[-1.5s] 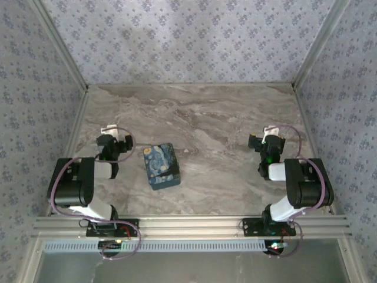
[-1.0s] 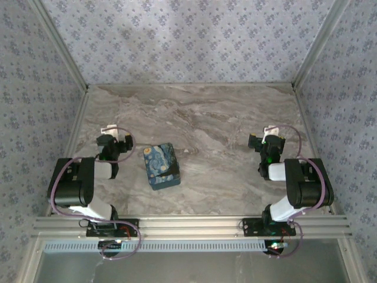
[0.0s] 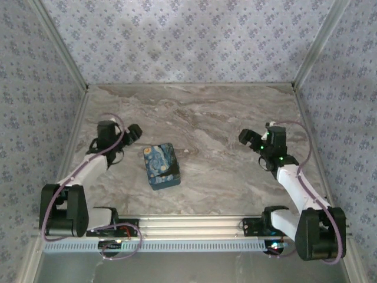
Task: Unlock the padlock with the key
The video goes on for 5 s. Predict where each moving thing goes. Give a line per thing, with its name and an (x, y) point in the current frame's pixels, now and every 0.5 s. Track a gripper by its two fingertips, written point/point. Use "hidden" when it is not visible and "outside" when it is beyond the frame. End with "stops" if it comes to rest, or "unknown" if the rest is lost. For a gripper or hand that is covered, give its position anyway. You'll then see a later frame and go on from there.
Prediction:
blue Starry Night tin box: (162, 166) (166, 164) (170, 163) (174, 161) (176, 160) (184, 153) (189, 143) (189, 139) stops
small blue padlock: hidden hidden hidden (187, 171) (187, 171) (188, 169) (189, 157) stops
robot's left gripper: (124, 139)/(138, 129) (147, 151)/(159, 143) (172, 136)/(185, 130) (149, 158)/(164, 151) (156, 171)/(169, 162) (163, 153)/(176, 143) (170, 137)/(183, 128) (168, 133)/(181, 124) (160, 142)/(173, 135) (166, 161)/(181, 156) (168, 162)/(182, 157)
robot's right gripper: (243, 134)/(259, 142) (212, 146)/(229, 149) (201, 147)/(219, 149) (191, 142)/(208, 143) (183, 136)/(197, 137) (191, 145)/(201, 146) (200, 139)/(207, 141) (202, 136)/(212, 138) (222, 144)/(230, 146) (223, 151)/(230, 152) (223, 153)/(229, 153)

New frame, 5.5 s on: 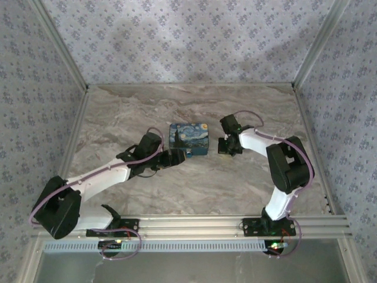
small silver key: (226, 155) hidden (209, 126) (207, 125) (206, 125) (206, 125) (206, 125) (206, 125) (205, 127) (207, 133) (207, 134)
robot's left gripper: (169, 162)/(183, 157) (168, 160)/(183, 156) (176, 131)/(184, 128) (191, 126)/(195, 126) (199, 131)/(202, 131) (203, 128)/(204, 128) (202, 127)/(203, 127) (202, 127)/(202, 127) (199, 127)/(199, 127) (204, 133)/(204, 133) (204, 135)/(204, 135)
robot's right gripper: (225, 151)/(225, 151) (228, 134)/(228, 134) (216, 127)/(217, 127) (209, 128)/(210, 127) (209, 127)/(210, 127) (209, 127)/(210, 127) (209, 127)/(209, 127) (209, 128)/(209, 128) (216, 129)/(220, 128) (211, 130)/(212, 129) (209, 131)/(211, 130)

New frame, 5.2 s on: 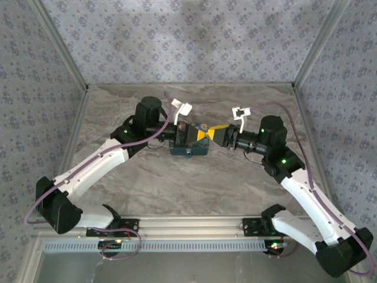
robot's left gripper: (204, 135)/(204, 135) (204, 135)/(204, 135) (204, 135)/(204, 135) (202, 133)/(205, 134) (195, 128)/(201, 129) (204, 130)/(207, 131) (205, 130)/(208, 131) (206, 128)/(208, 129) (207, 127)/(207, 127) stops

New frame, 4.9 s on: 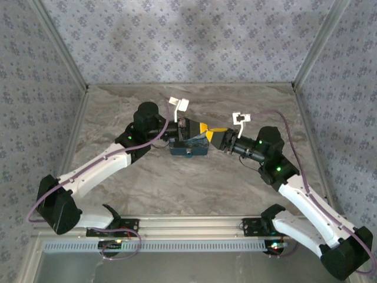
small silver key: (207, 130) (207, 127) (207, 127) (207, 127) (207, 127) (207, 126) (216, 125) (217, 119) hidden hidden hidden
robot's left gripper: (207, 127)/(207, 127) (207, 124)/(207, 124) (206, 124)/(206, 124) (206, 124)/(206, 124) (206, 123)/(206, 123) (205, 123)/(206, 123) (180, 129)/(189, 129) (170, 162)/(186, 161) (179, 158)/(196, 162) (181, 157)/(198, 163) (190, 154)/(205, 162)
robot's right gripper: (207, 133)/(209, 132) (208, 130)/(209, 130) (208, 130)/(210, 129) (209, 129)/(210, 129) (209, 129)/(209, 128) (209, 128)/(209, 128) (220, 127)/(220, 127) (217, 119)/(217, 119) (208, 109)/(208, 109) (206, 110)/(206, 110) (204, 117)/(205, 117)

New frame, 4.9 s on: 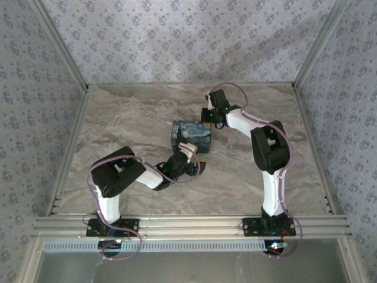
blue Starry Night tin box: (191, 137) (190, 136) (189, 135) (189, 134) (189, 137) (189, 140) (192, 141) (196, 142) (197, 143) (195, 141) (193, 139)
robot's left gripper: (188, 154)/(203, 161) (192, 152)/(205, 159) (186, 148)/(197, 151) (186, 148)/(194, 149) (184, 151)/(192, 152) (181, 157)/(189, 158) (182, 153)/(192, 156) (189, 157)/(198, 160) (188, 157)/(198, 161) (189, 156)/(199, 161) (192, 155)/(201, 159)
robot's right gripper: (204, 116)/(205, 116) (204, 117)/(204, 117) (204, 117)/(204, 117) (204, 117)/(204, 117) (205, 119)/(205, 119) (205, 121)/(205, 121) (204, 122)/(204, 122) (204, 122)/(205, 122) (228, 120)/(228, 120) (221, 140)/(222, 140) (218, 135)/(219, 136)

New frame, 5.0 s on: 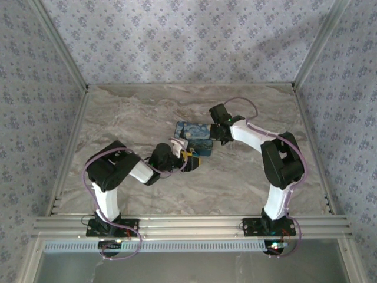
blue Starry Night tin box: (193, 139) (192, 137) (190, 136) (189, 136) (188, 136) (187, 136) (187, 134) (187, 133) stops
small blue padlock: (191, 153) (191, 151) (188, 150) (188, 151) (185, 151) (186, 150) hidden (185, 145) stops
robot's left gripper: (192, 155)/(201, 159) (190, 152)/(201, 155) (189, 153)/(200, 155) (189, 153)/(199, 155) (177, 156)/(189, 157) (182, 151)/(196, 154) (187, 150)/(199, 155) (186, 147)/(196, 150) (187, 148)/(196, 150) stops

